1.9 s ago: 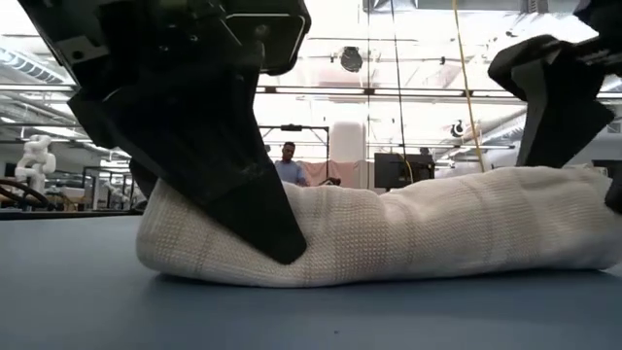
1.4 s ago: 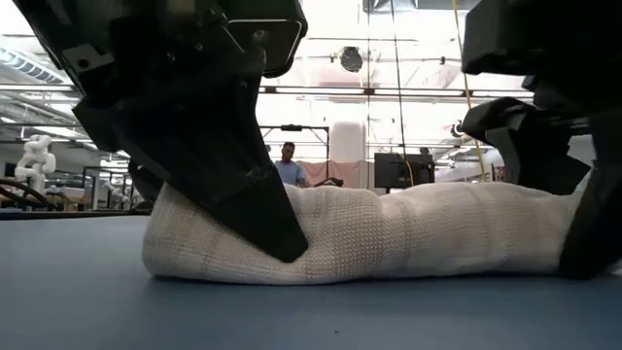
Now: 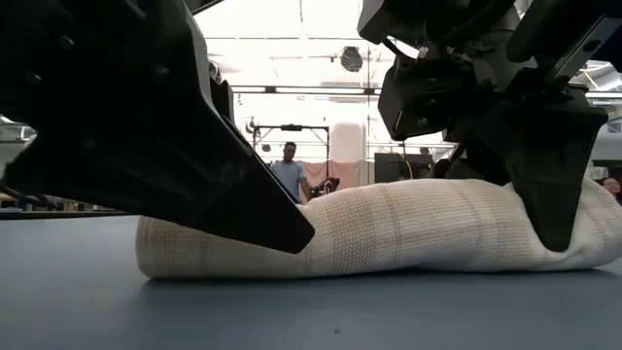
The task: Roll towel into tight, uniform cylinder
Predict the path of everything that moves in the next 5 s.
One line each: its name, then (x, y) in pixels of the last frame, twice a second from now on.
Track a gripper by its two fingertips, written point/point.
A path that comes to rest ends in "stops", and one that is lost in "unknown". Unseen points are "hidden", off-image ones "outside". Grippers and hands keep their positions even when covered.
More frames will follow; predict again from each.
white towel with beige stripes: (384, 231) (382, 228) (380, 225) (375, 226) (367, 226) (362, 229) (378, 223) (356, 213) (351, 213) (367, 219) (385, 223)
robot's left gripper: (294, 219)/(302, 246) (302, 254)/(304, 256) (280, 234)/(280, 234) (275, 251)/(276, 250) (273, 255)/(274, 253) (275, 254)/(276, 253) (300, 229)/(310, 228) (287, 100)/(292, 78) (275, 178)/(273, 205) (293, 242)/(294, 244) (303, 273)/(304, 274)
robot's right gripper: (531, 257)/(518, 263) (519, 220)/(494, 229) outside/(563, 172) outside/(524, 196) (572, 175)/(494, 148) (533, 241)/(474, 213) (534, 271)/(496, 258) (553, 264)/(536, 266) (534, 253)/(520, 259) (545, 255)/(524, 262) (620, 146)/(541, 155)

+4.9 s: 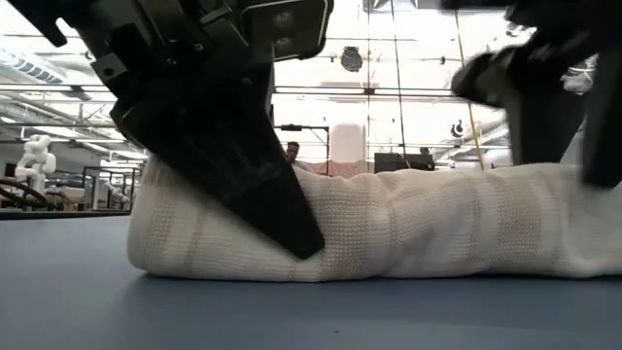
white towel with beige stripes: (381, 224) (397, 220) (400, 222) (400, 223) (379, 217) (361, 213) (369, 217) (377, 221) (384, 223) (391, 223) (398, 223)
robot's left gripper: (298, 269)/(300, 271) (317, 239)/(319, 237) (309, 270)/(311, 266) (313, 270)/(315, 266) (310, 252)/(320, 246) (257, 89)/(225, 50) (233, 183)/(177, 229) (245, 252)/(229, 292) (243, 291)/(237, 302) (248, 327)/(246, 334) (244, 331)/(243, 336)
robot's right gripper: (585, 188)/(527, 193) outside/(549, 101) (567, 216)/(502, 177) (518, 252)/(479, 224) (529, 280)/(513, 273) (532, 281)/(516, 282) (550, 283)/(531, 285) (554, 281)/(533, 285) outside/(574, 185) outside/(588, 147) outside/(599, 180)

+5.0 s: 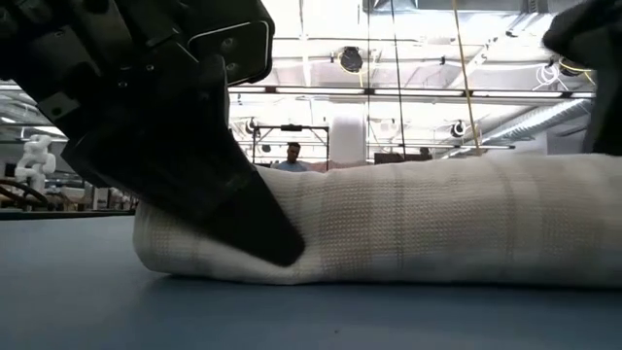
white towel with beige stripes: (398, 223) (392, 226) (387, 224) (380, 225) (369, 224) (389, 225) (389, 227) (384, 227) (374, 217) (378, 220) (382, 222)
robot's left gripper: (244, 331)/(243, 336) (245, 326)/(243, 334) (284, 132)/(271, 110) (266, 184)/(238, 224) (256, 214)/(245, 222) (254, 256)/(256, 257) (253, 264)/(256, 264) (259, 246)/(260, 247) (251, 93)/(228, 59) (265, 179)/(248, 208) (263, 234)/(256, 267)
robot's right gripper: outside/(590, 185) outside/(601, 277) outside/(613, 303) (574, 278)/(542, 282) (573, 266)/(537, 274) outside/(589, 152) (609, 213)/(533, 181) (575, 292)/(515, 252) (535, 283)/(512, 274) (511, 250)/(491, 251) (509, 248)/(488, 249)

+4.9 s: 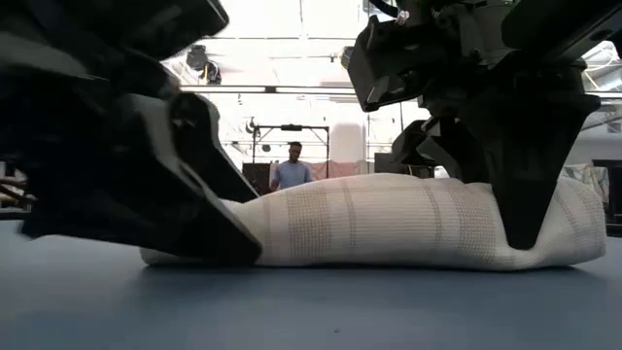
white towel with beige stripes: (381, 223) (386, 219) (389, 217) (388, 218) (376, 219) (369, 217) (366, 215) (368, 215) (377, 216) (376, 215) (371, 214)
robot's left gripper: (264, 224)/(250, 264) (267, 255)/(267, 264) (256, 267)/(257, 270) (259, 286)/(261, 287) (266, 278)/(269, 280) (222, 192)/(200, 189) (237, 152)/(201, 186) (251, 197)/(227, 242) (240, 232)/(237, 237) (248, 225)/(246, 225) (244, 236)/(242, 234)
robot's right gripper: (509, 248)/(488, 249) (572, 184)/(516, 196) (567, 137)/(510, 124) (512, 226)/(480, 183) (486, 266)/(455, 228) (461, 280)/(445, 264) (458, 280)/(446, 273) (460, 281)/(447, 274) (468, 259)/(447, 244) (538, 139)/(494, 117) (470, 181)/(450, 150)

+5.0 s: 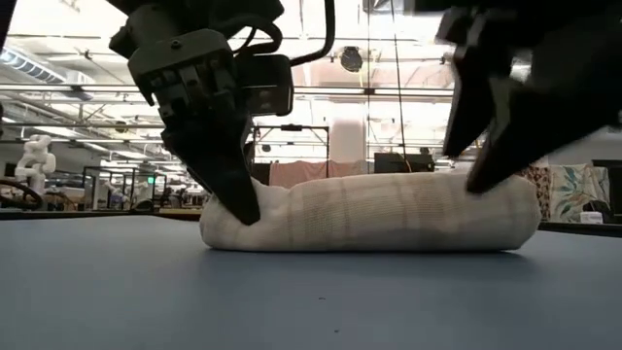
white towel with beige stripes: (371, 214) (363, 214) (355, 215) (344, 215) (329, 216) (319, 215) (311, 213) (314, 213) (316, 213) (312, 211) (290, 202)
robot's left gripper: (244, 236)/(242, 234) (244, 237)/(242, 234) (245, 223)/(235, 222) (248, 142)/(212, 144) (244, 204)/(224, 254) (243, 224)/(226, 260) (224, 236)/(218, 243) (220, 253)/(211, 255) (222, 260)/(215, 258) (232, 254)/(217, 253) (186, 161)/(155, 154)
robot's right gripper: (470, 181)/(450, 150) (448, 225)/(431, 199) (422, 260)/(412, 240) (408, 226)/(400, 219) (381, 217)/(375, 218) (387, 214)/(378, 218) (405, 155)/(390, 157) (429, 164)/(412, 145) (396, 203)/(384, 185) (386, 251)/(382, 246) (365, 243)/(363, 245)

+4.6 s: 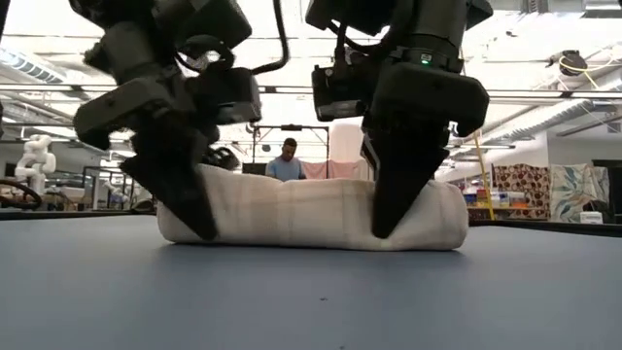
white towel with beige stripes: (311, 211) (285, 199) (278, 204) (278, 209) (283, 211) (290, 209) (276, 208) (268, 209) (279, 209) (291, 208) (293, 209)
robot's left gripper: (227, 244)/(207, 244) (185, 140)/(143, 126) (162, 70)/(85, 52) (176, 183)/(120, 218) (190, 227)/(160, 262) (167, 259)/(158, 268) (149, 235)/(135, 235) (159, 236)/(146, 232) (198, 222)/(188, 221) (211, 165)/(174, 161) (211, 161)/(182, 182)
robot's right gripper: (381, 249)/(379, 246) (364, 242)/(363, 245) (378, 235)/(375, 242) (369, 216)/(368, 228) (369, 210)/(368, 225) (382, 151)/(373, 173) (396, 153)/(383, 134) (358, 176)/(356, 163) (379, 244)/(373, 232) (382, 251)/(378, 247) (375, 247)/(372, 249)

